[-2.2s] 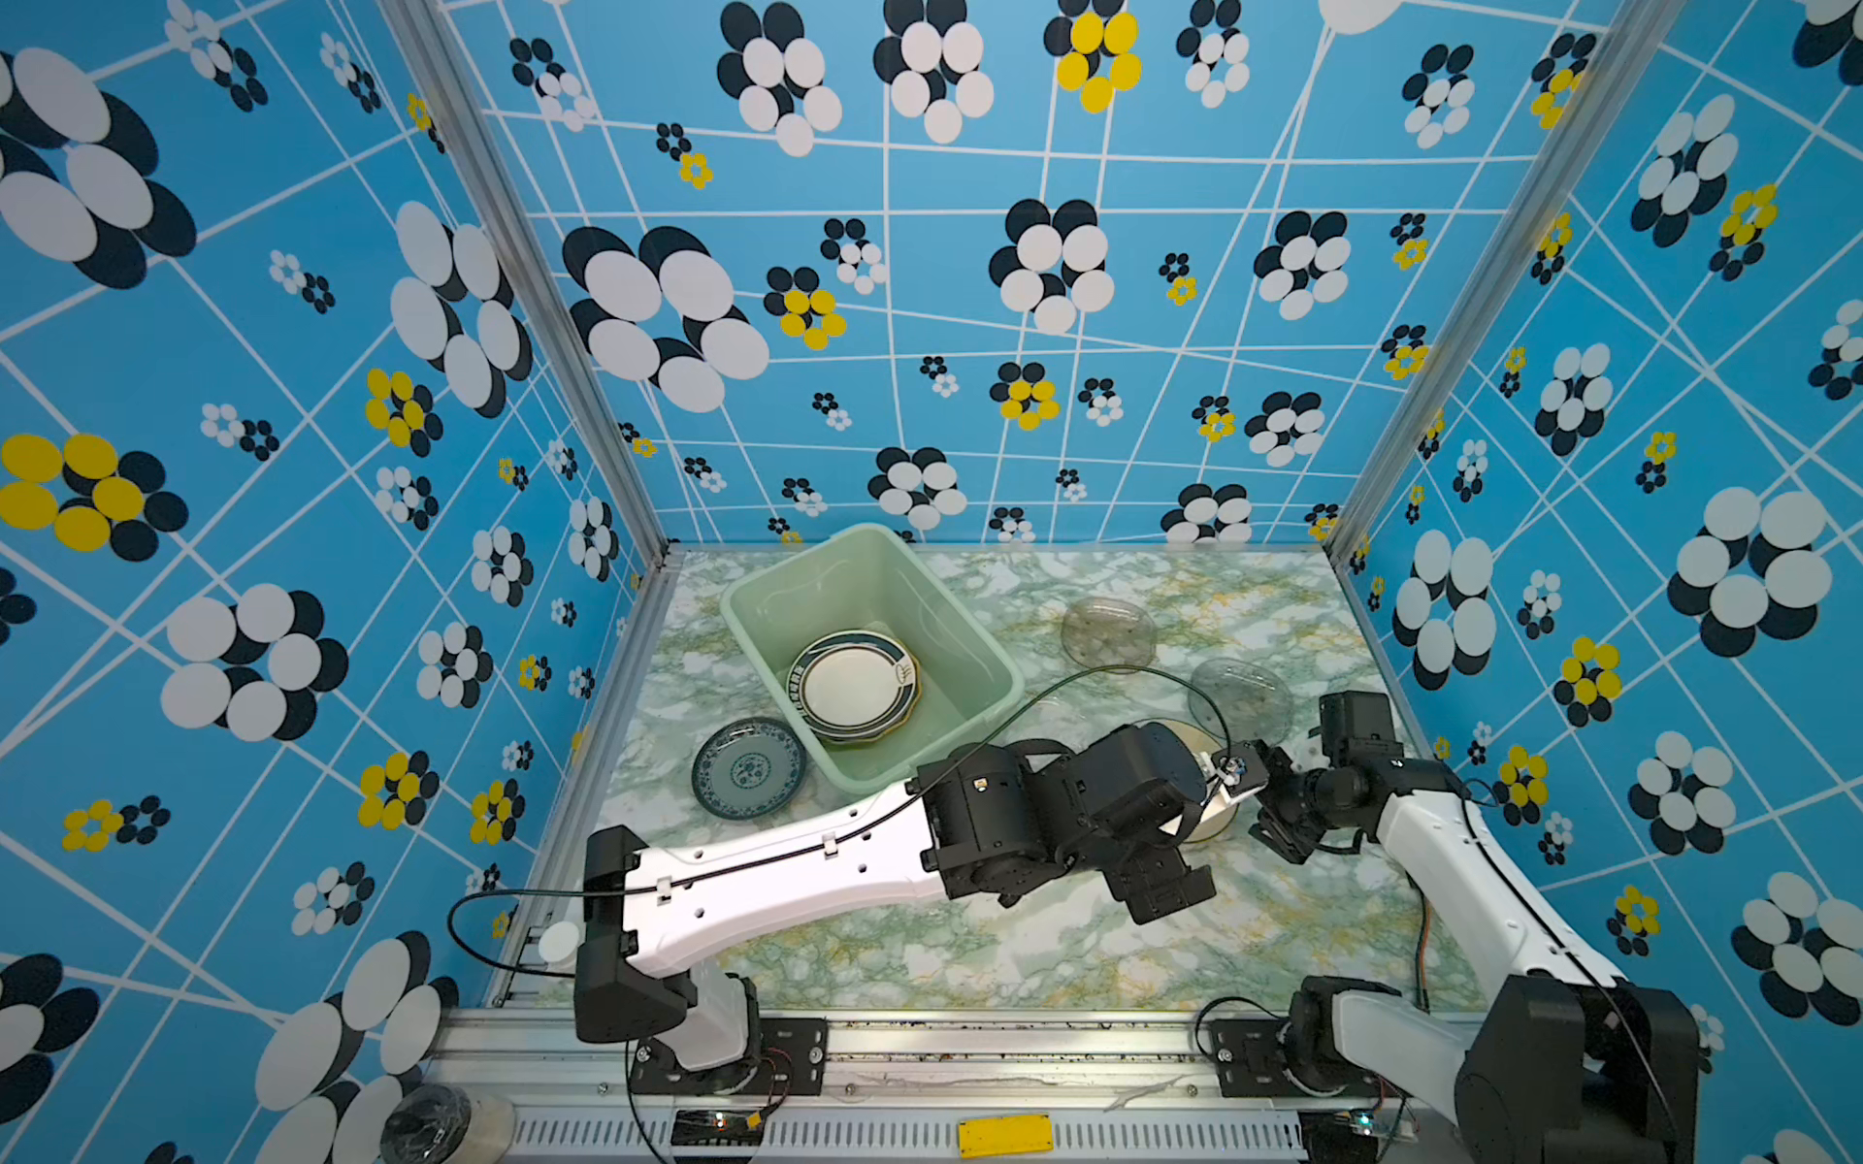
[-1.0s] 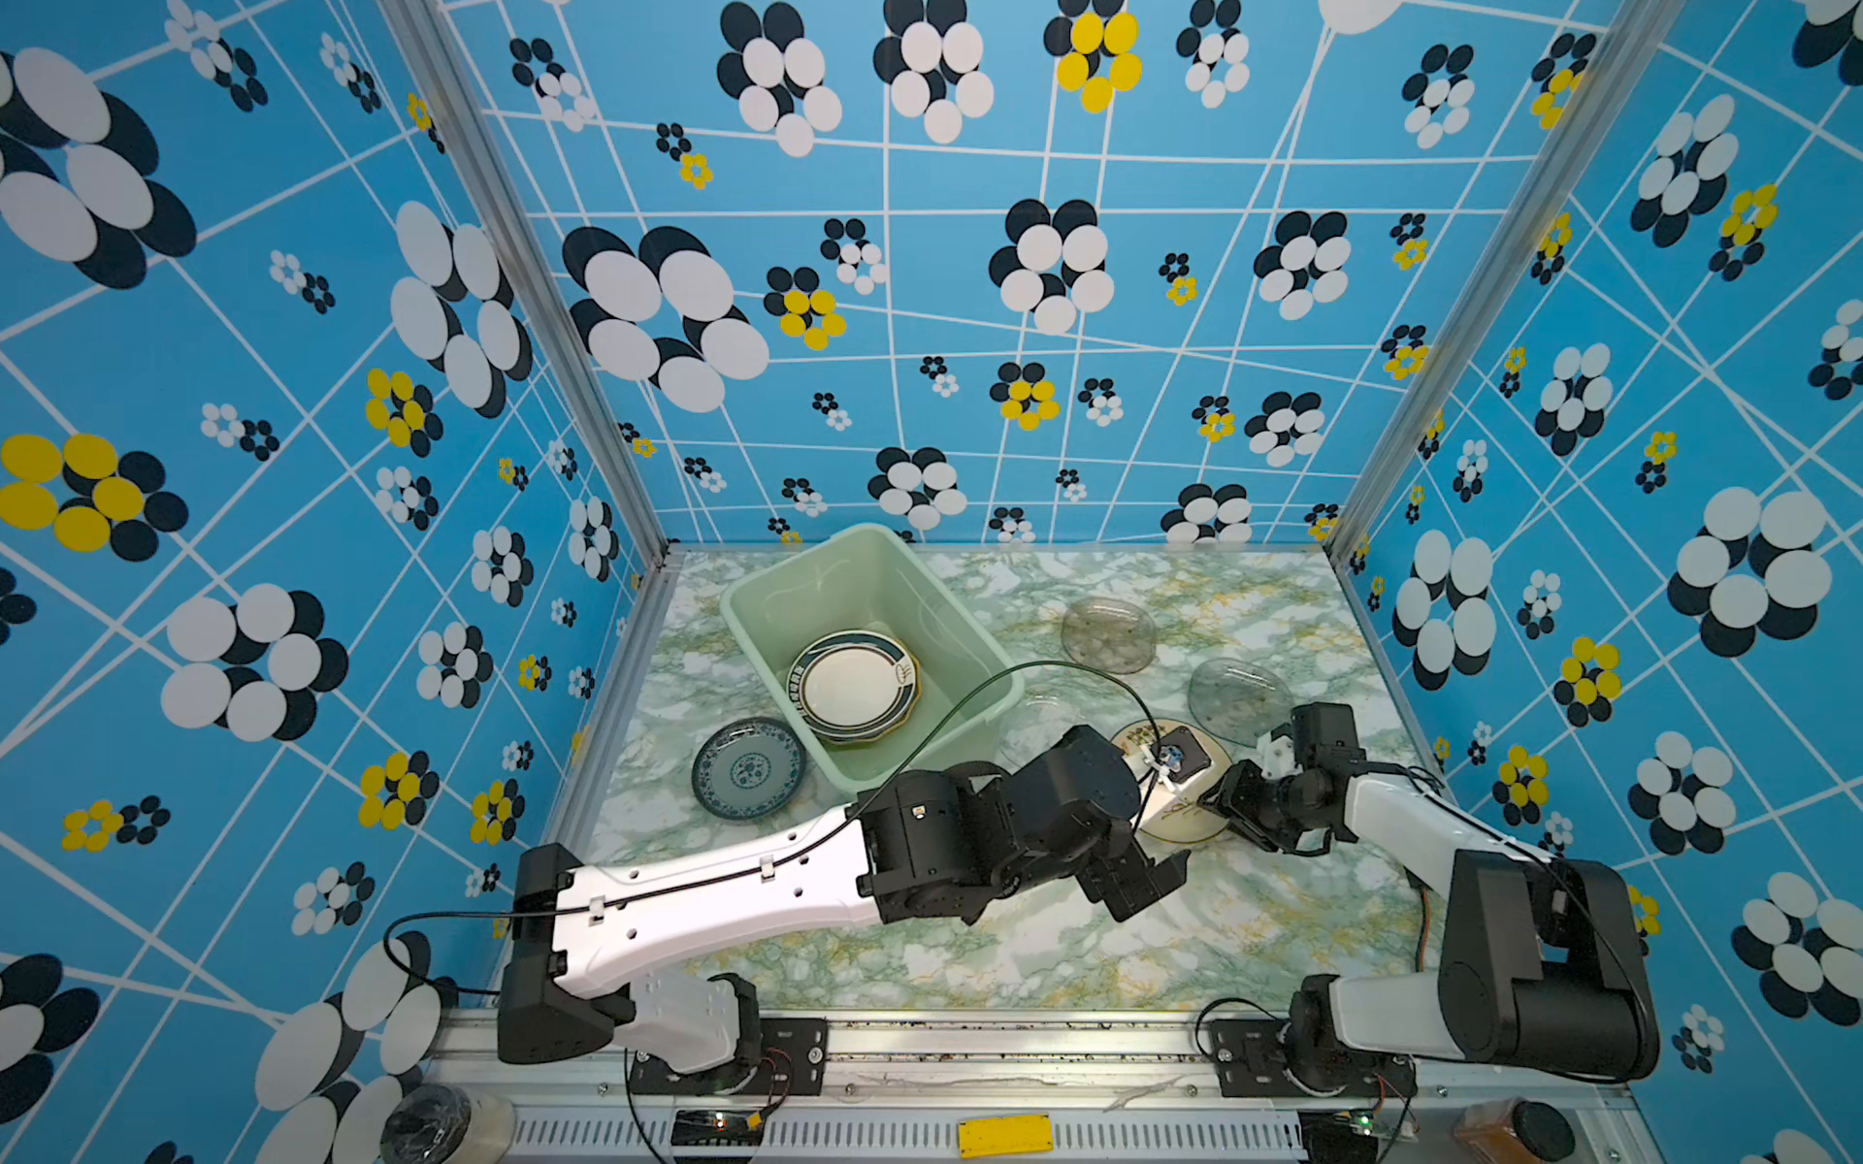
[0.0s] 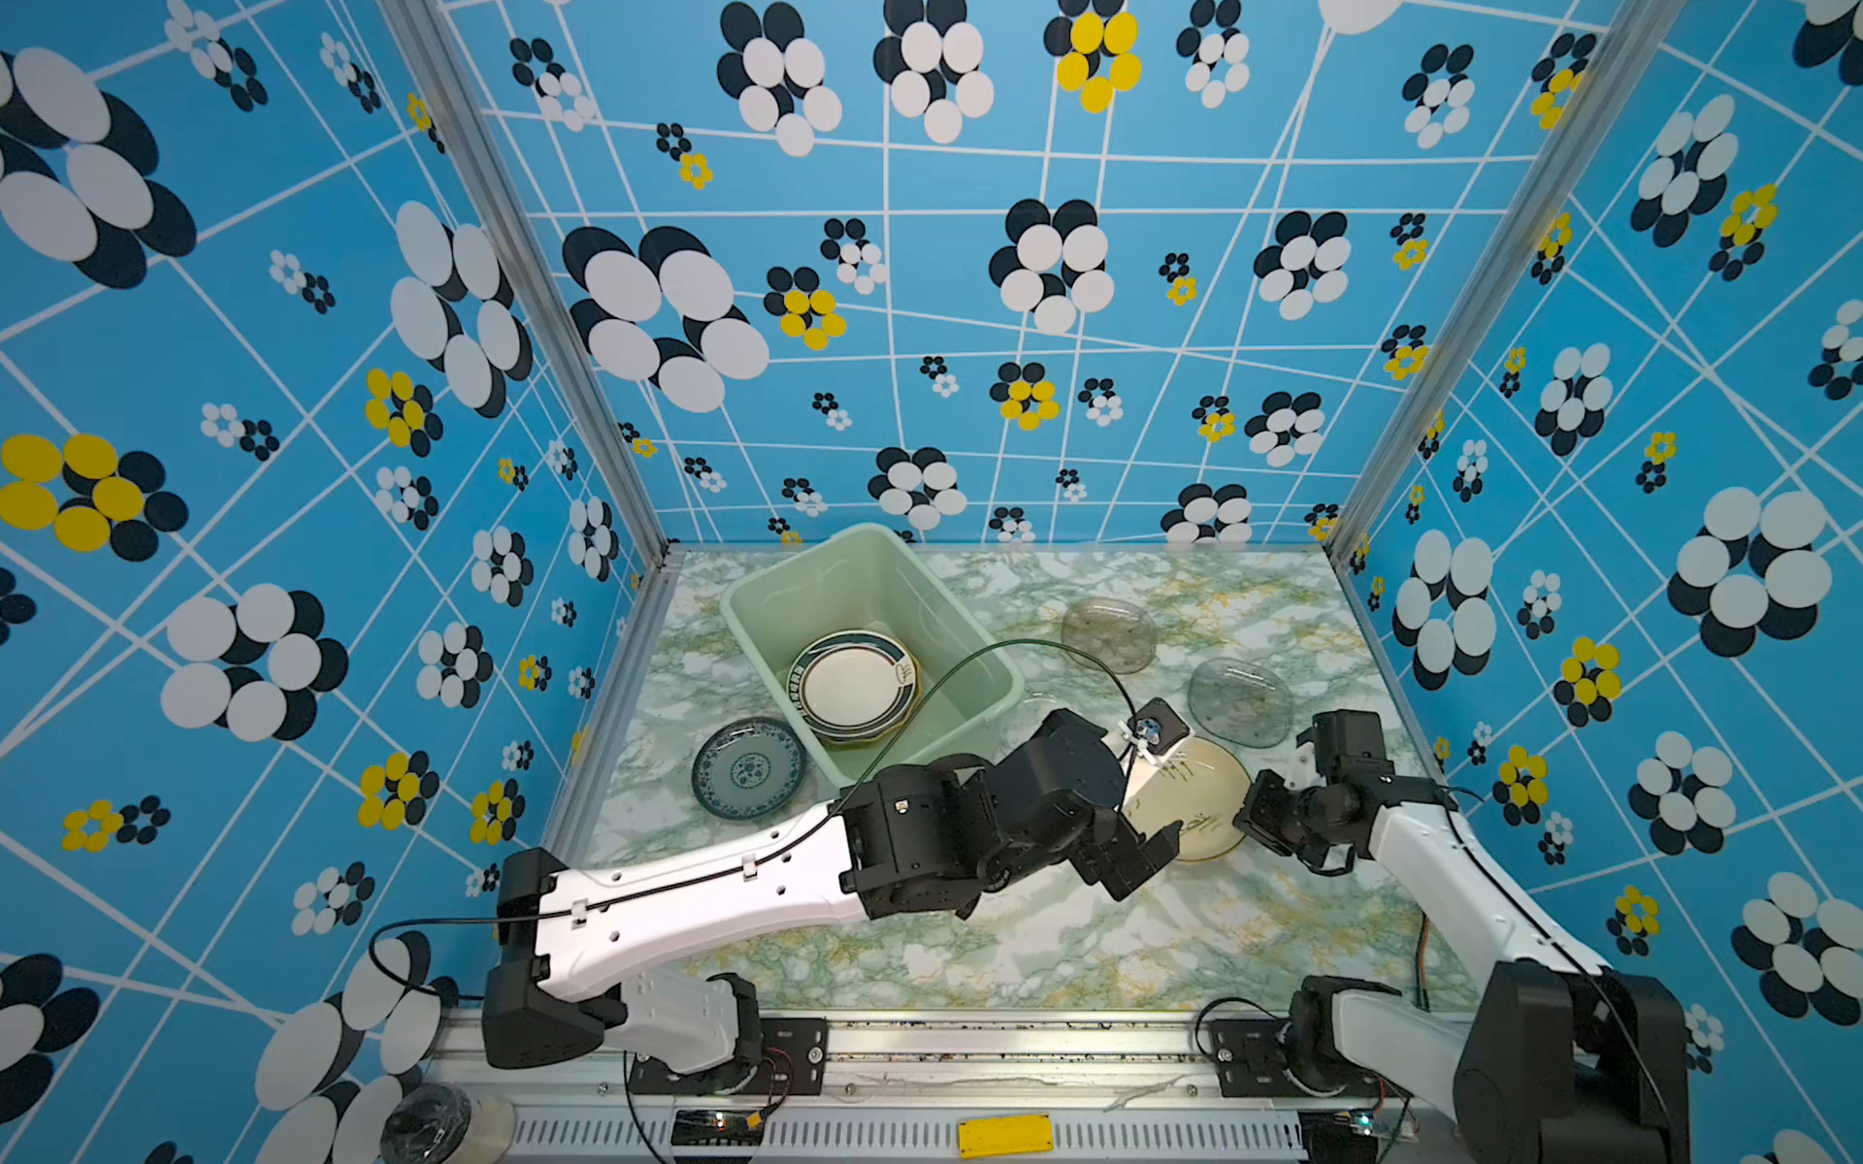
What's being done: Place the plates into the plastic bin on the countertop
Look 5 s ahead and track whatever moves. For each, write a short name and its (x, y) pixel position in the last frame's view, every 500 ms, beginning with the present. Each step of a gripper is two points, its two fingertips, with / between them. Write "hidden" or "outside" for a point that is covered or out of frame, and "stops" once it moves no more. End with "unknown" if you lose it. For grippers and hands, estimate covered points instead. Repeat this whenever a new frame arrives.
cream plate with plant pattern: (1185, 797) (1202, 760) (1162, 685) (1102, 622) (973, 604) (873, 597) (853, 631) (844, 649) (840, 663) (844, 683) (842, 678)
robot's left gripper: (1107, 733)/(1177, 816) (1026, 693)/(1112, 760) (883, 667)/(973, 684) (863, 662)/(934, 645) (764, 685)/(835, 653) (698, 704)/(781, 675) (715, 705)/(800, 685) stops
robot's right gripper: (1235, 820)/(1238, 823) (1258, 793)/(1262, 797) (1256, 699)/(1259, 703) (1162, 655)/(1165, 658) (1023, 619)/(1027, 622) (933, 627)/(936, 630) (906, 663)/(909, 666) (889, 684)/(892, 687) (882, 696)/(884, 700) (879, 709)/(883, 713) (869, 696)/(879, 714)

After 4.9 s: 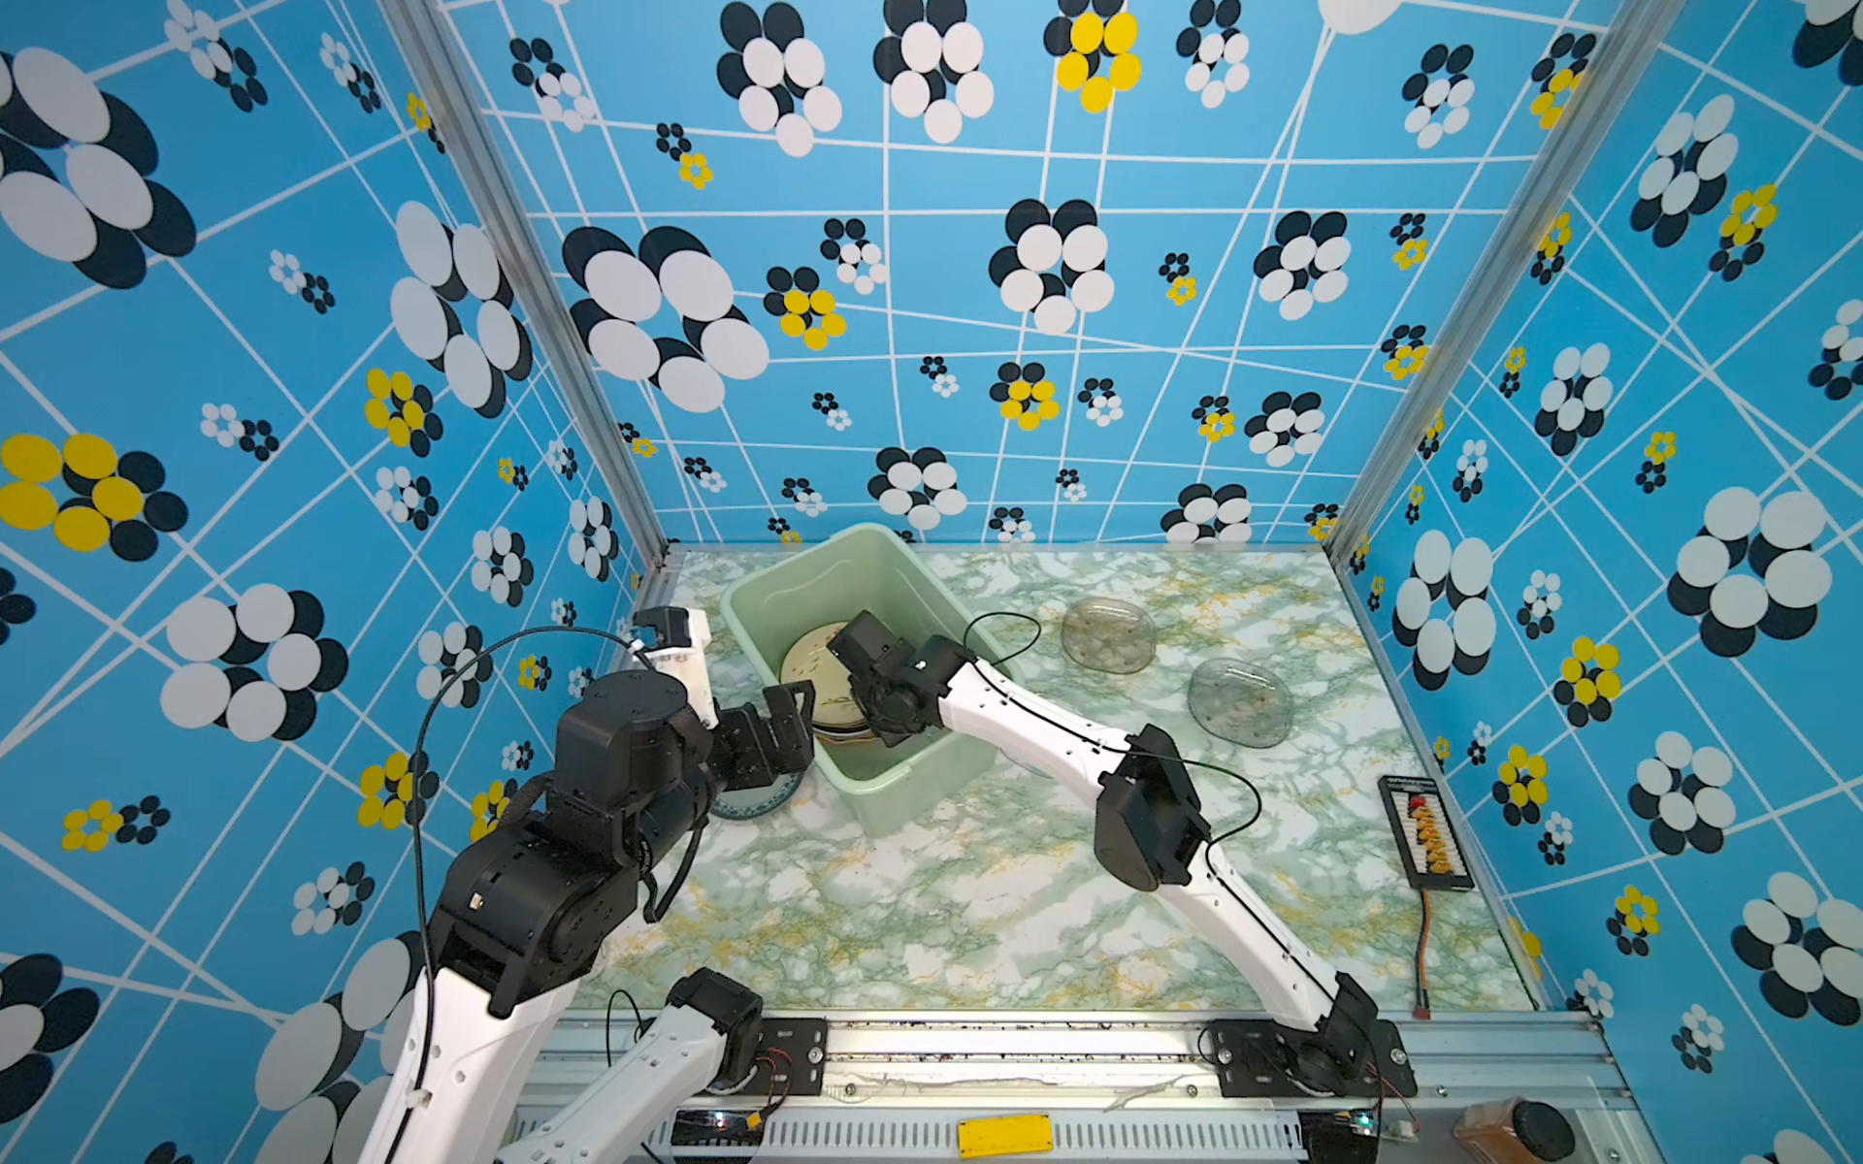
robot's left gripper: (723, 699)/(810, 684) (699, 703)/(789, 682) (687, 753)/(769, 711) (723, 813)/(790, 755) (728, 847)/(776, 779) (717, 847)/(754, 786) (706, 841)/(736, 792) (705, 792)/(725, 762) (706, 780)/(720, 759) (713, 771)/(722, 755) (715, 766)/(717, 762)
robot's right gripper: (870, 698)/(879, 712) (872, 671)/(893, 710) (889, 600)/(924, 647) (947, 581)/(983, 612) (960, 667)/(1003, 672) (986, 733)/(1024, 727) (997, 753)/(1037, 739) (986, 739)/(1026, 726) (972, 736)/(1012, 725) stops

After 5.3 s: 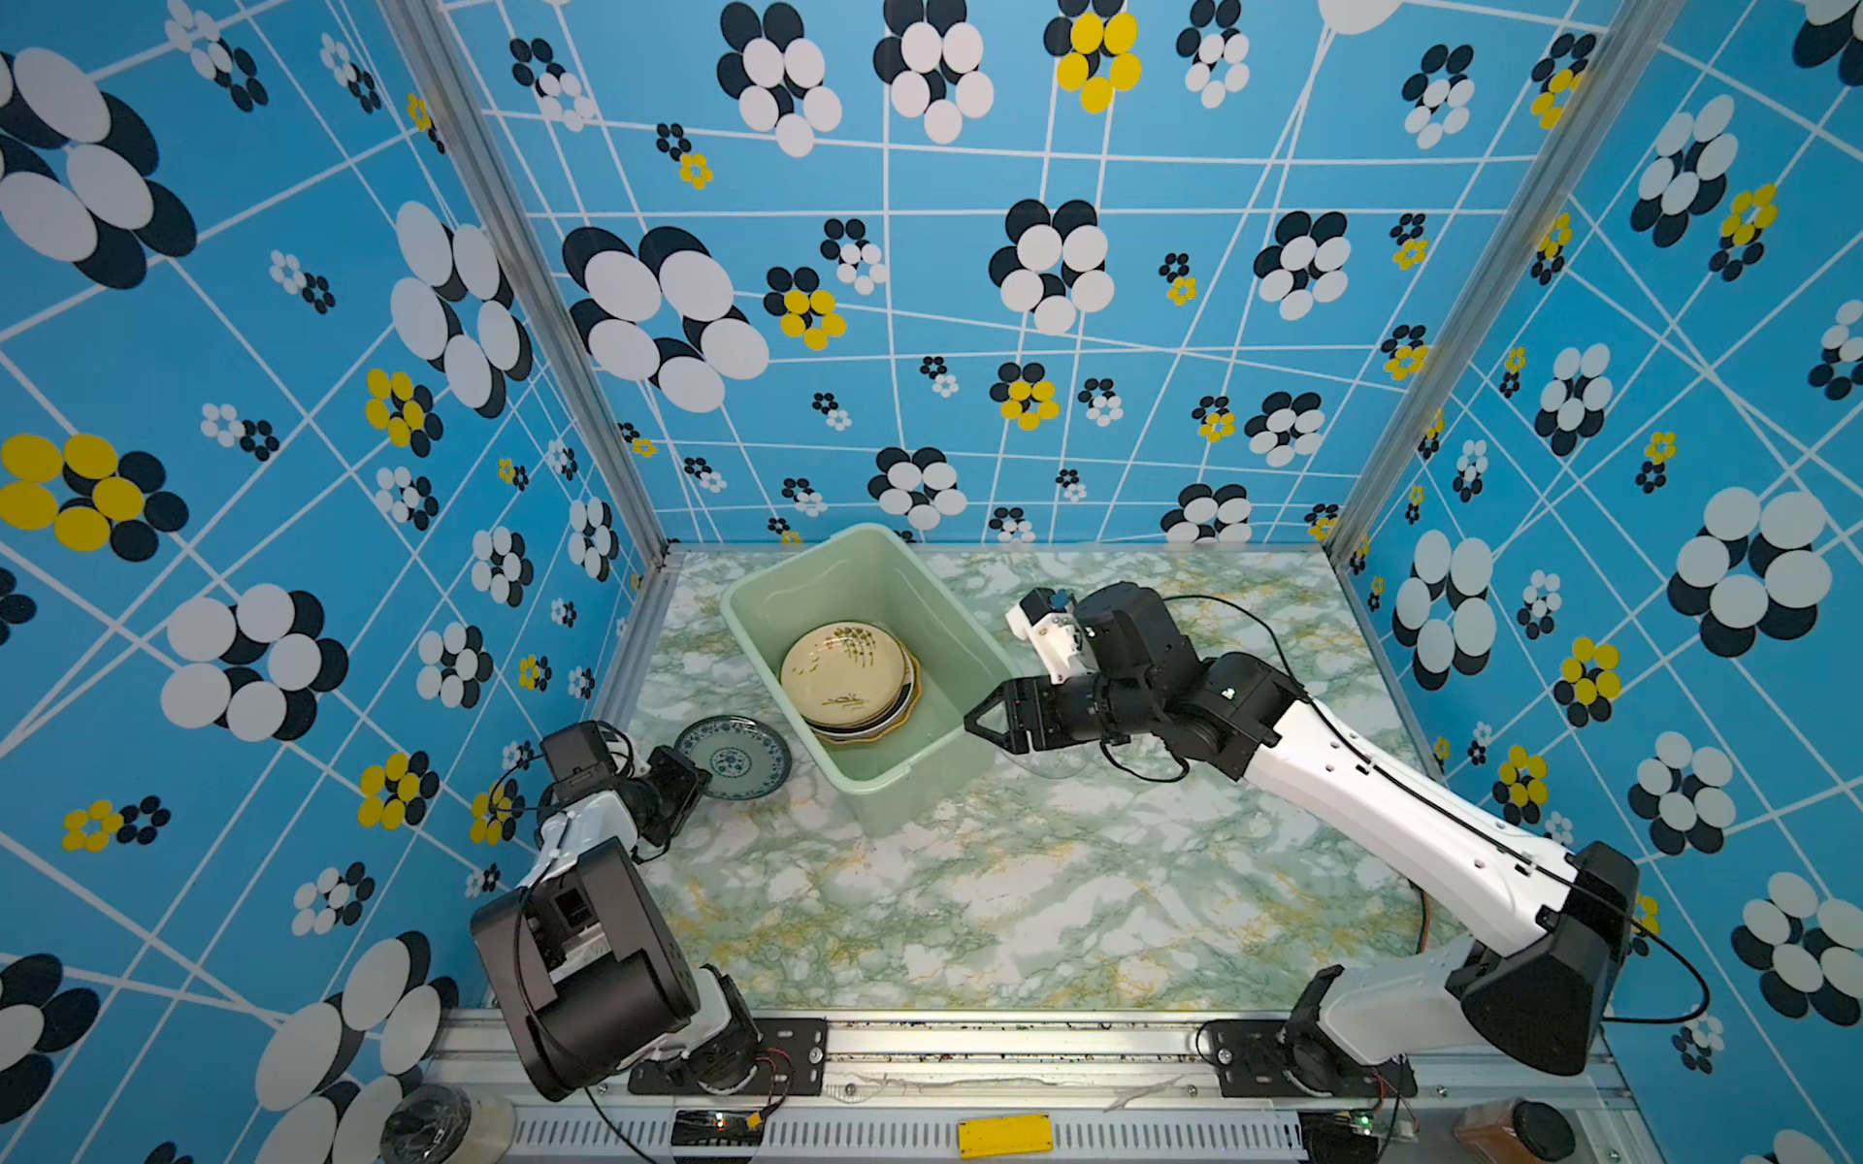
blue patterned plate: (731, 760) (746, 711) (762, 663) (831, 672) (902, 699) (924, 691) (931, 684) (931, 658) (912, 622) (885, 629) (862, 661)
robot's left gripper: (701, 776)/(704, 772) (675, 771)/(677, 766) (665, 673)/(667, 668) (812, 690)/(814, 685) (872, 719)/(874, 715) (889, 705)/(891, 702) (897, 697)/(899, 694) (870, 708)/(895, 671) (787, 694)/(843, 664) (740, 683)/(813, 657) (731, 679)/(810, 659)
robot's right gripper: (966, 723)/(1006, 718) (959, 695)/(996, 696) (962, 676)/(996, 678) (996, 647)/(1027, 649) (980, 679)/(1004, 682) (972, 690)/(988, 695) (967, 679)/(972, 682) (969, 665)/(971, 667) (952, 610)/(957, 613) (903, 628)/(907, 631) (875, 666)/(879, 671)

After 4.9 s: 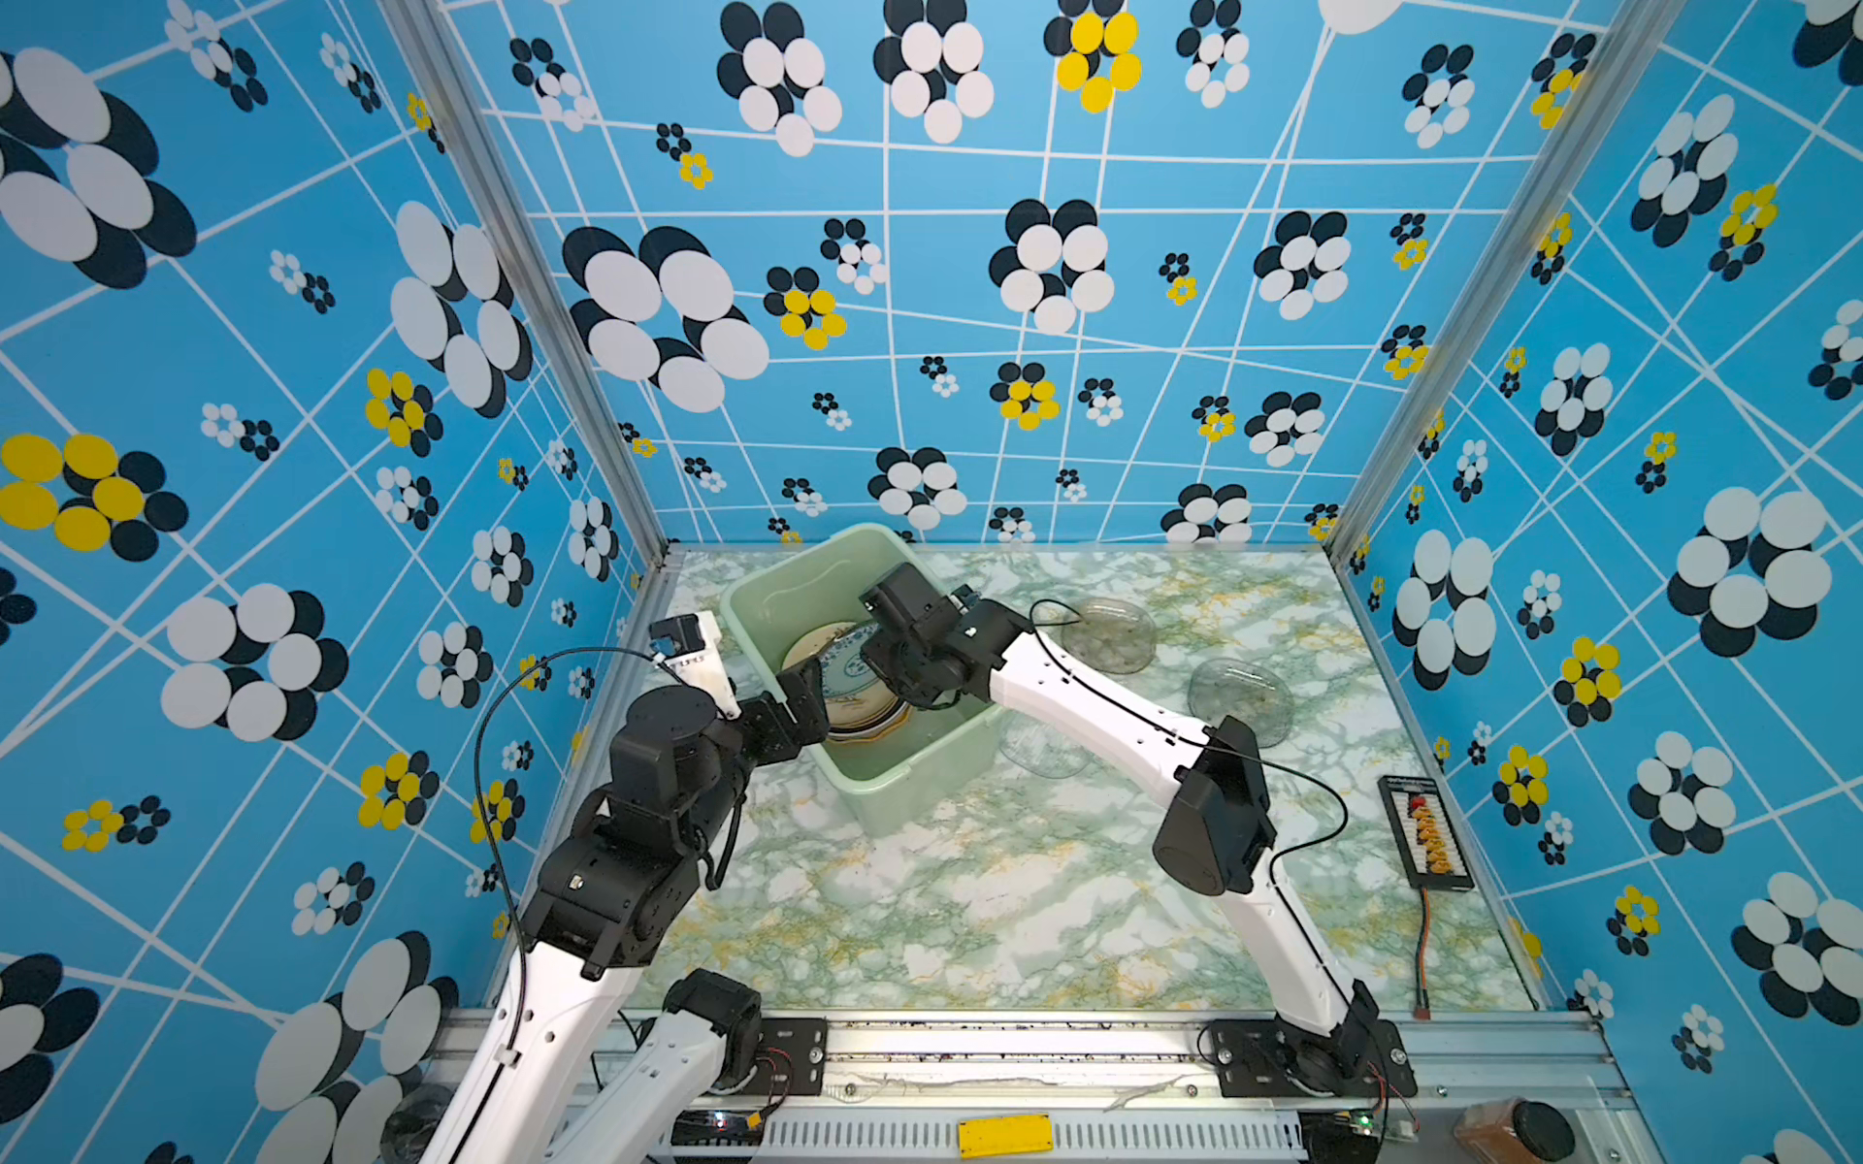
robot's left gripper: (734, 679)/(813, 659) (716, 681)/(799, 661) (706, 682)/(789, 661) (696, 683)/(778, 659) (690, 686)/(771, 660) (681, 695)/(762, 666) (679, 696)/(761, 667) (671, 691)/(754, 661) (665, 694)/(749, 664) stops
robot's right gripper: (882, 662)/(886, 666) (869, 684)/(870, 689) (863, 689)/(866, 698) (854, 684)/(859, 705) (845, 663)/(853, 709) (843, 655)/(851, 711) (839, 651)/(846, 709) (839, 651)/(847, 709) (839, 650)/(846, 709) (837, 623)/(843, 685) (844, 646)/(852, 706)

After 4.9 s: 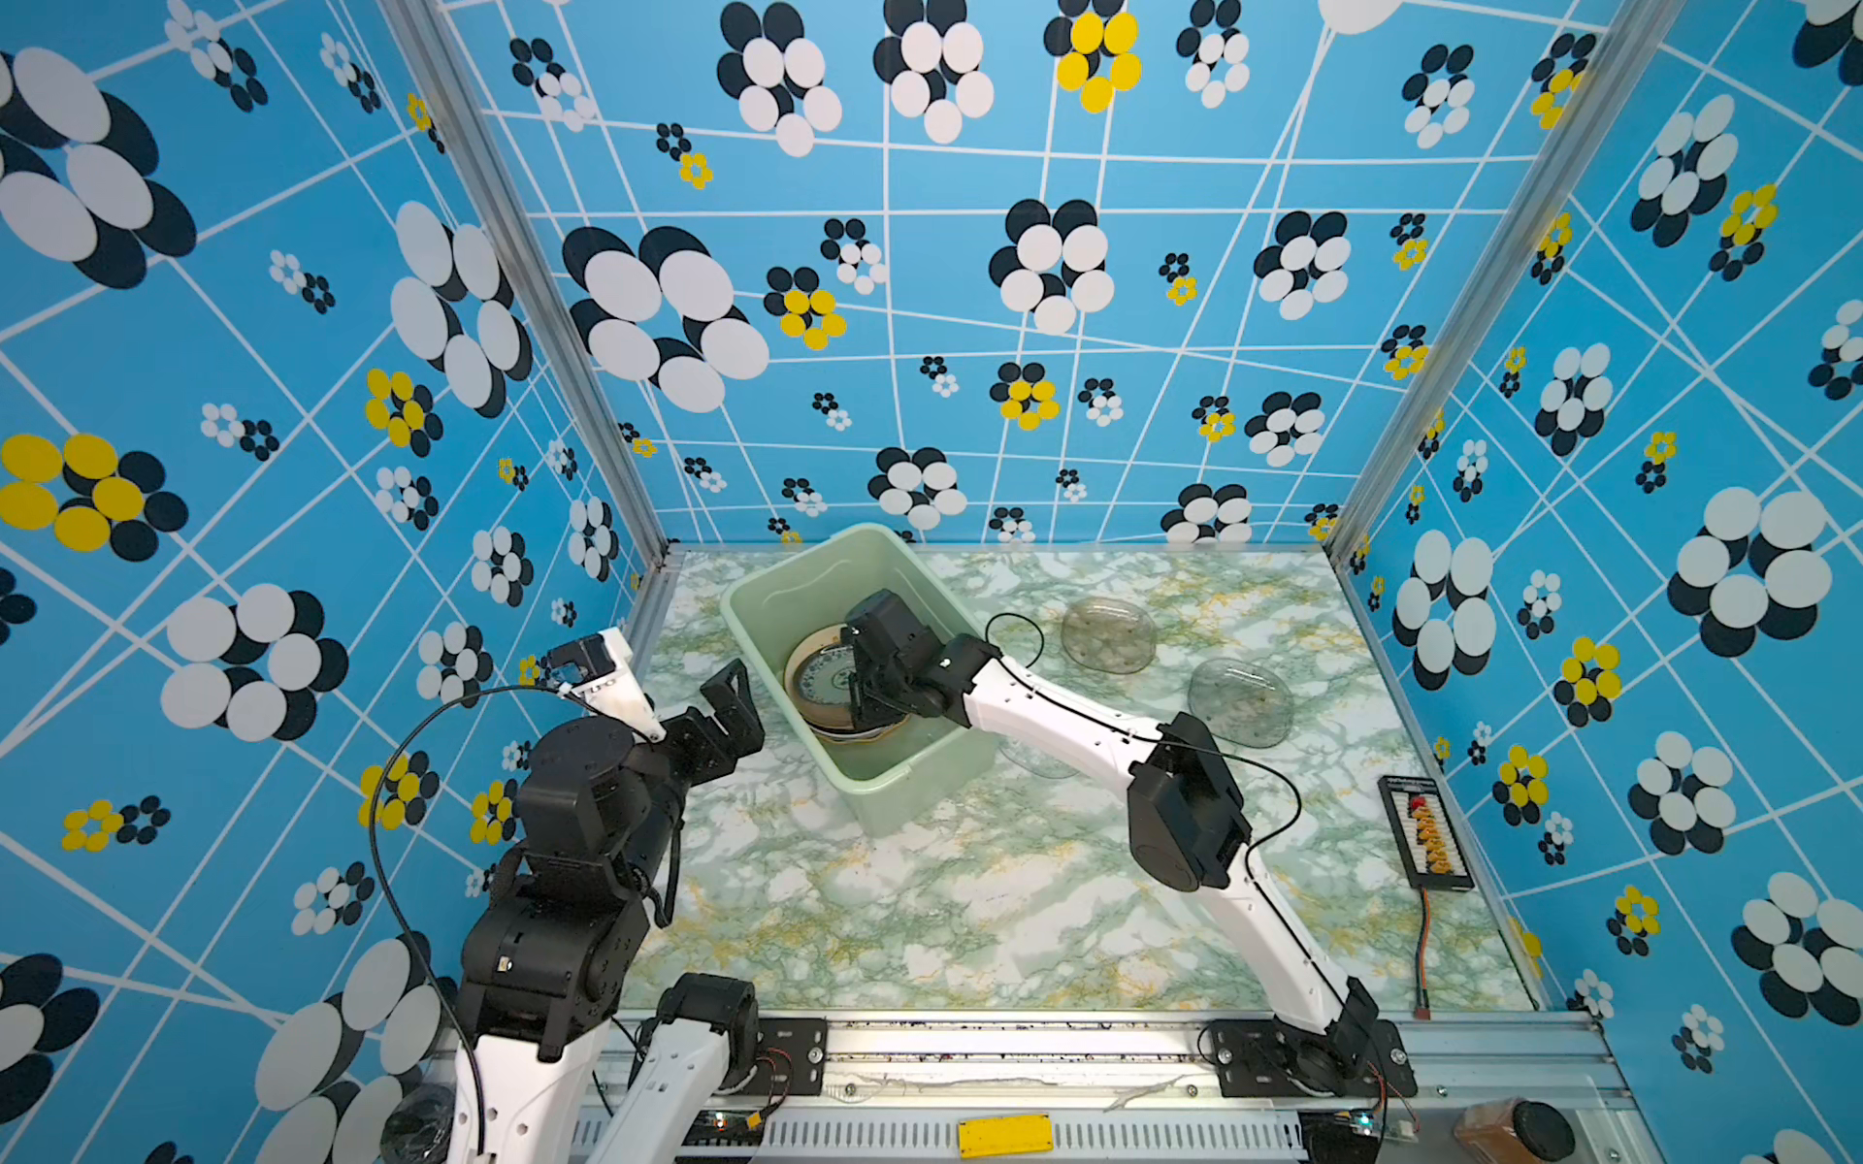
clear glass plate: (1240, 701) (1240, 701) (1240, 701) (1240, 701) (1240, 701) (1240, 701) (1240, 701) (1239, 701) (1238, 696) (1225, 677) (1078, 627)
robot's left gripper: (651, 695)/(737, 664) (653, 694)/(739, 663) (646, 683)/(733, 652) (761, 649)/(837, 640) (926, 653)/(1001, 684) (1055, 693)/(1114, 759) (1111, 717)/(1164, 788) (1114, 720)/(1167, 790) (1115, 716)/(1169, 786) (1075, 669)/(1143, 734) (841, 649)/(927, 662)
robot's right gripper: (843, 643)/(851, 703) (843, 647)/(851, 708) (827, 612)/(847, 674) (955, 624)/(987, 669) (1150, 653)/(1178, 695) (1249, 707)/(1270, 751) (1271, 740)/(1287, 773) (1257, 737)/(1268, 761) (1259, 741)/(1260, 743) (1285, 726)/(1286, 727) (1221, 652)/(1222, 653)

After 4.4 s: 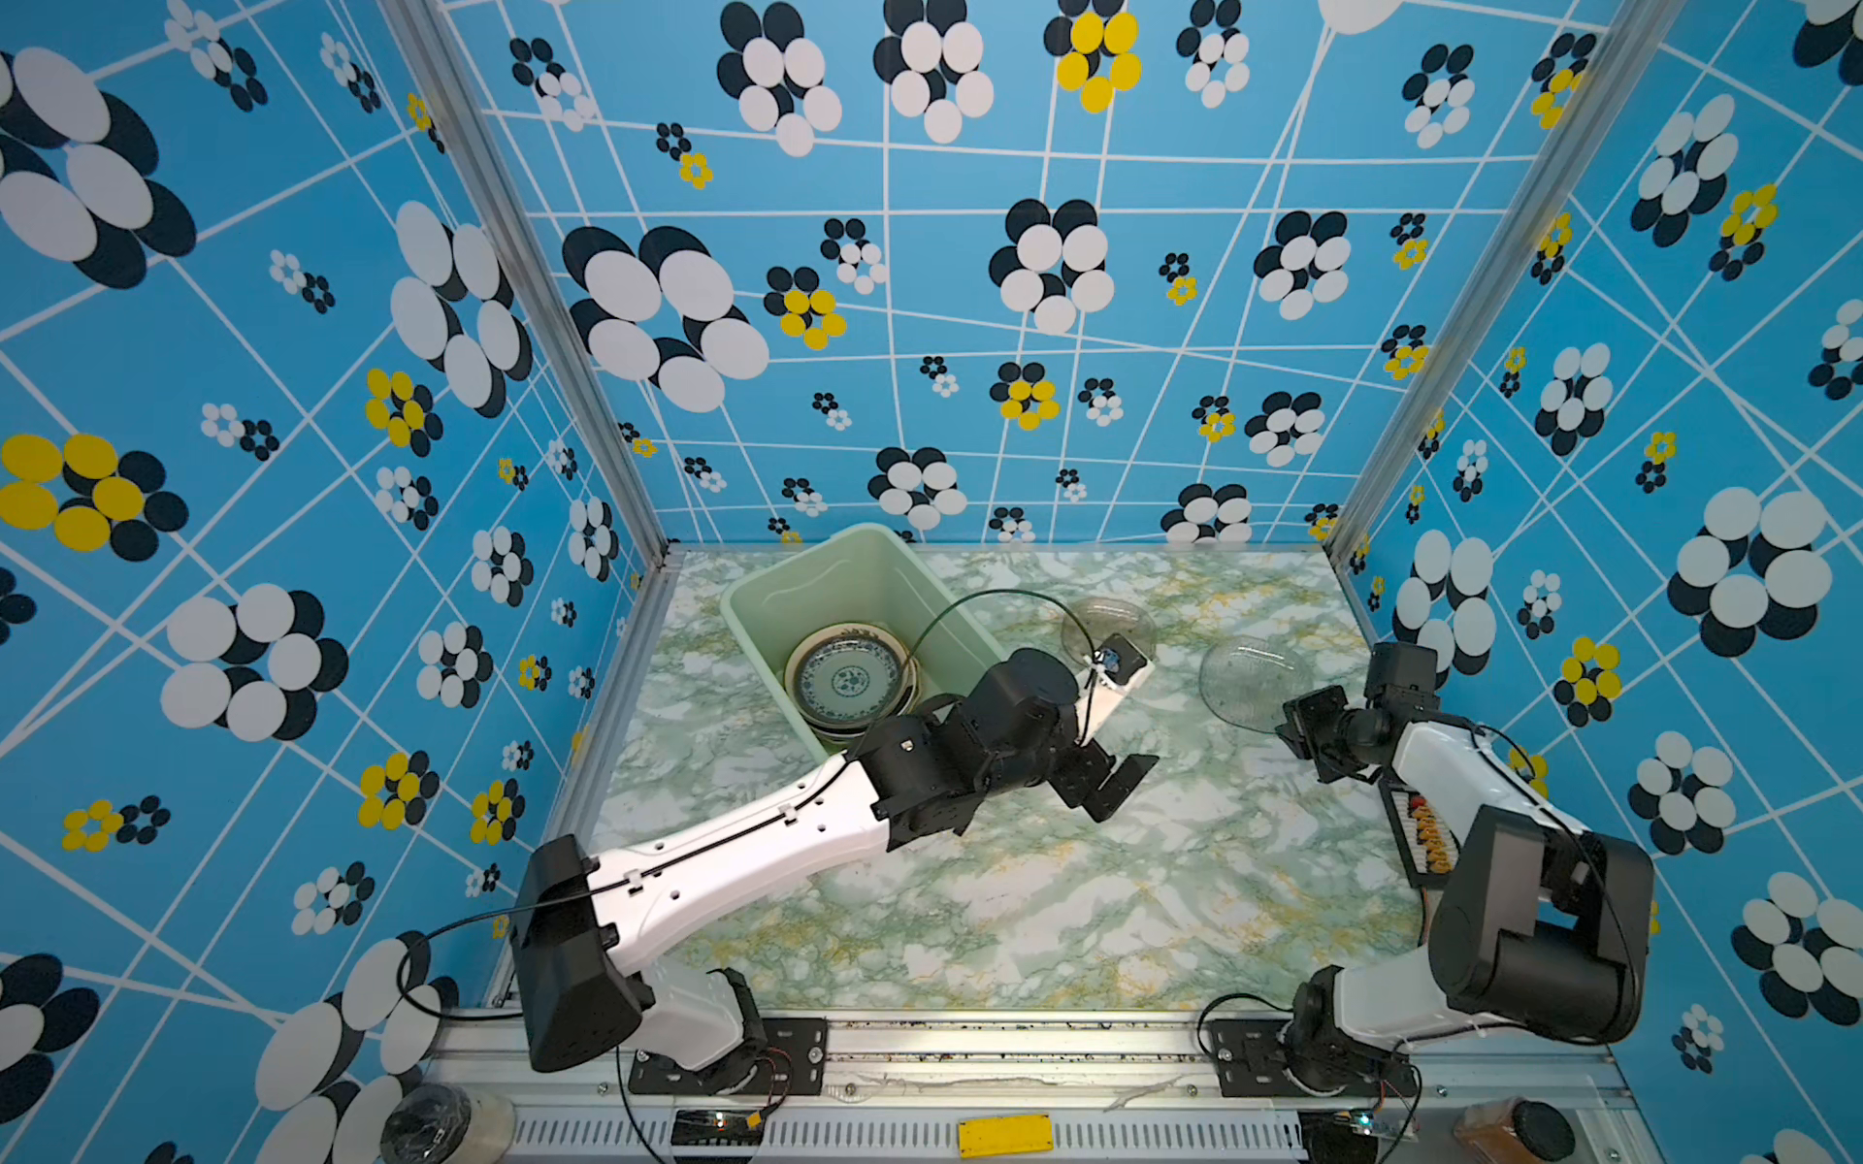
clear glass plate: (1255, 687) (1108, 637) (961, 587) (887, 582) (861, 605) (838, 629) (833, 651) (833, 664) (840, 673) stops
robot's left gripper: (1091, 686)/(1154, 754) (907, 638)/(993, 668) (725, 709)/(810, 689) (673, 728)/(763, 702) stops
robot's right gripper: (1278, 729)/(1279, 730) (1257, 664)/(1258, 666) (1053, 592)/(1054, 593) (893, 627)/(894, 628) (888, 650)/(890, 651) (884, 646)/(885, 646) (874, 668)/(876, 669) (871, 677)/(873, 678) (866, 681)/(872, 685) (856, 680)/(884, 700) (854, 635)/(893, 666)

